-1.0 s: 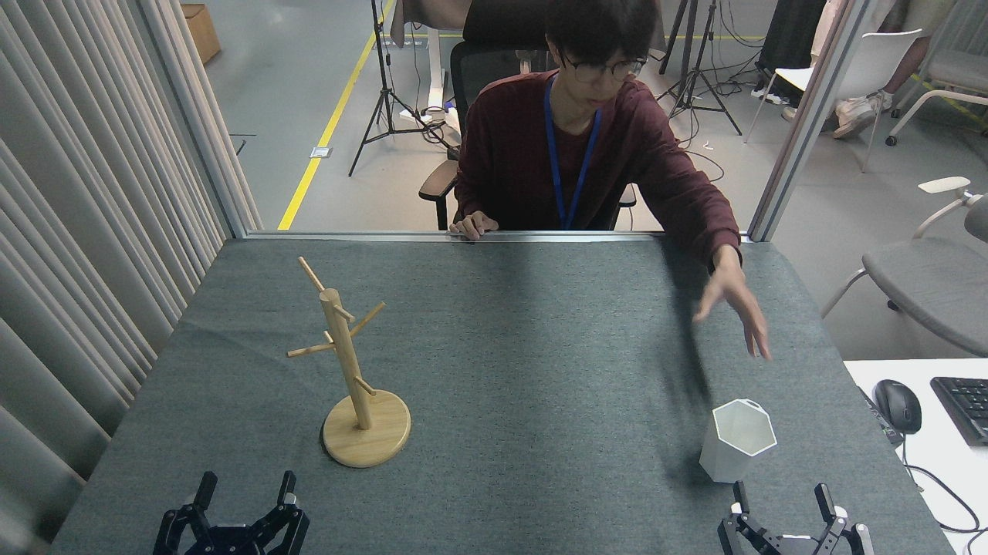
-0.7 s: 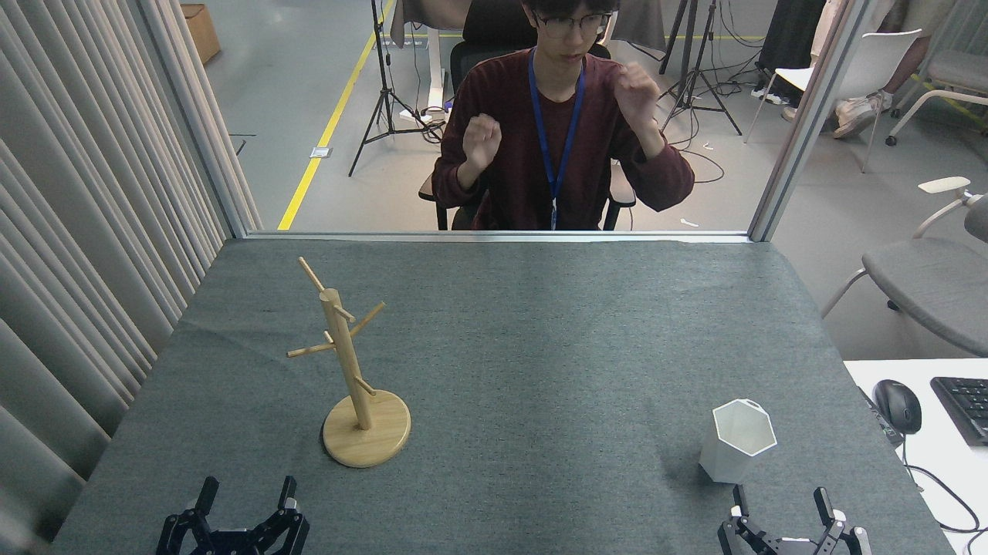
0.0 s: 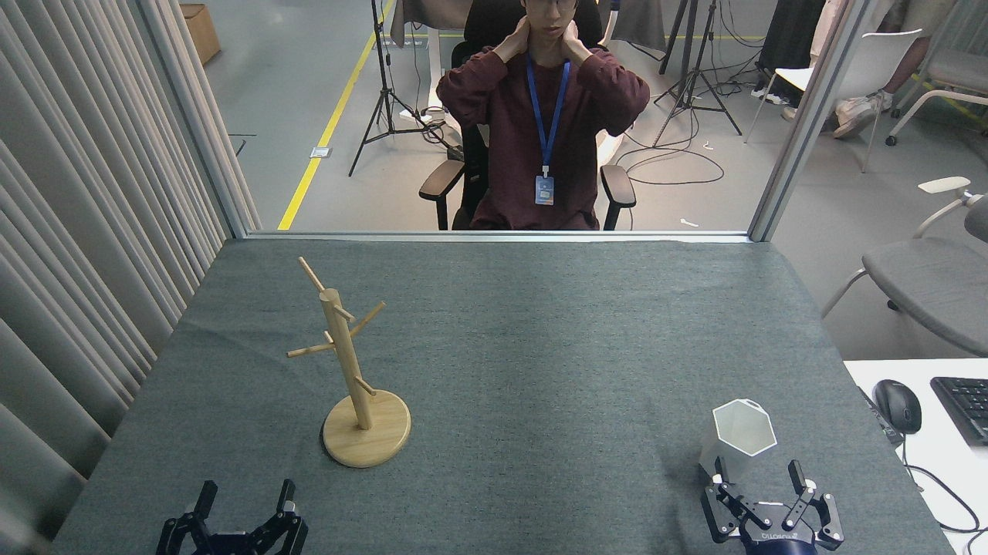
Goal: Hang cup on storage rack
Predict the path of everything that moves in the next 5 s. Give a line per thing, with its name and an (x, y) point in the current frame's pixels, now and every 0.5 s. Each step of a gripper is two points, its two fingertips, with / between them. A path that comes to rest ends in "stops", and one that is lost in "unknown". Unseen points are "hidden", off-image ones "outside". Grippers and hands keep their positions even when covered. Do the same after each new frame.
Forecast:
white hexagonal cup: (736, 441) (736, 441) (736, 441) (721, 402) (631, 385) (524, 406) (498, 456) (488, 462) (483, 463) (478, 461) (472, 461)
robot's left gripper: (217, 481)/(288, 478) (214, 482)/(285, 479) (213, 484)/(284, 481) (249, 468)/(317, 469) (429, 458)/(489, 490) (474, 453)/(533, 491) (475, 451)/(534, 489) (485, 446)/(528, 473) (490, 441)/(523, 462) (490, 442)/(523, 464) (483, 437)/(516, 457)
robot's right gripper: (787, 460)/(720, 459) (773, 447)/(709, 445) (758, 432)/(708, 430) (760, 400)/(717, 399) (635, 378)/(588, 387) (537, 401)/(489, 421) (515, 454)/(468, 478) (501, 463)/(453, 489) (515, 465)/(445, 502) (499, 457)/(425, 499) (630, 394)/(548, 400)

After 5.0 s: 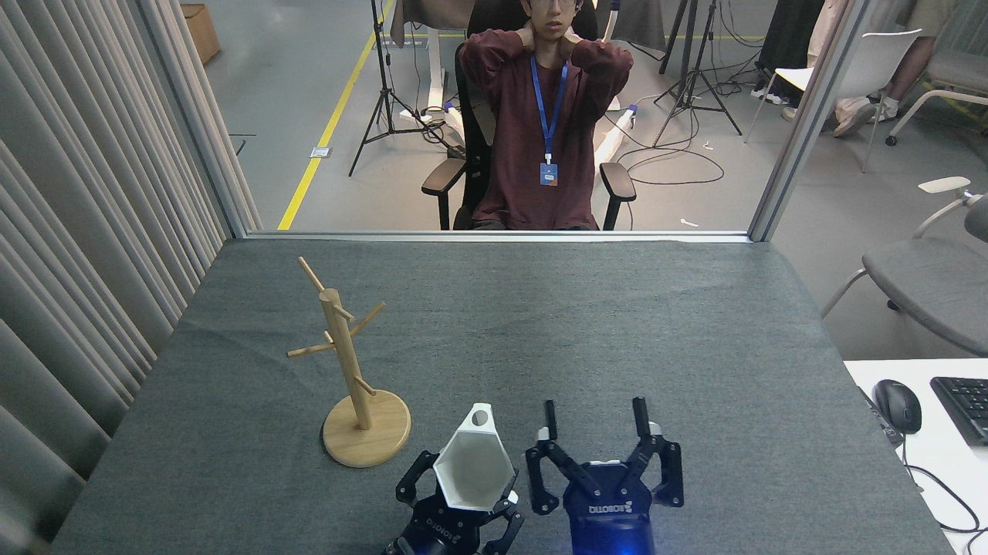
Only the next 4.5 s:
white hexagonal cup: (472, 461) (411, 455) (303, 437) (248, 417) (267, 395) (291, 392) (312, 390) (321, 390) stops
robot's left gripper: (483, 437)/(516, 457) (419, 429)/(457, 445) (300, 411)/(341, 417) (221, 399)/(263, 402) (243, 374)/(281, 382) (267, 372)/(300, 383) (265, 363)/(323, 385) (274, 385)/(332, 405) (234, 452)/(303, 456) (210, 463)/(278, 460)
robot's right gripper: (630, 394)/(548, 400) (706, 466)/(632, 463) (707, 472)/(635, 473) (707, 467)/(634, 468) (706, 466)/(633, 466) (702, 465)/(631, 466) (701, 466)/(630, 468) (702, 464)/(631, 465) (714, 464)/(642, 467) (757, 474)/(682, 477)

